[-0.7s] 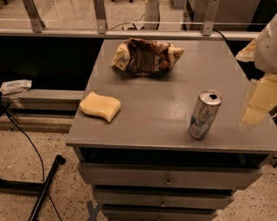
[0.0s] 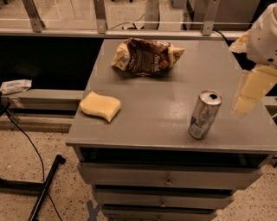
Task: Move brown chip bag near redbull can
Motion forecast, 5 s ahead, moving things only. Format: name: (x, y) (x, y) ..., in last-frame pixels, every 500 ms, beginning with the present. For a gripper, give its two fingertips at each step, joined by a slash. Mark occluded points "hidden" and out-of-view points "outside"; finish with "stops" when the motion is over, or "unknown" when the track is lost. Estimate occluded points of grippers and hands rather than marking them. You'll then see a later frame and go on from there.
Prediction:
brown chip bag: (147, 57) (147, 57) (147, 57) (147, 57) (147, 57) (147, 57) (147, 57) (154, 55) (169, 55) (183, 59) (184, 71)
robot gripper with yellow fingers: (237, 116)/(229, 49) (210, 85)/(203, 27) (182, 54)/(177, 5) (160, 42)/(159, 1) (148, 47)/(149, 9) (141, 59)/(144, 23) (141, 59)/(143, 37) (153, 45)/(153, 37) (169, 40)/(167, 36) (182, 43)/(179, 39) (184, 55)/(180, 51)

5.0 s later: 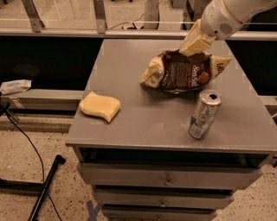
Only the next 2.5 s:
brown chip bag: (184, 71) (188, 81) (191, 87) (192, 90) stops
robot gripper with yellow fingers: (184, 55)/(180, 51) (189, 67)/(186, 62) (193, 73)/(190, 69) (194, 77)/(191, 69) (193, 81)/(190, 61) (192, 84)/(189, 53)

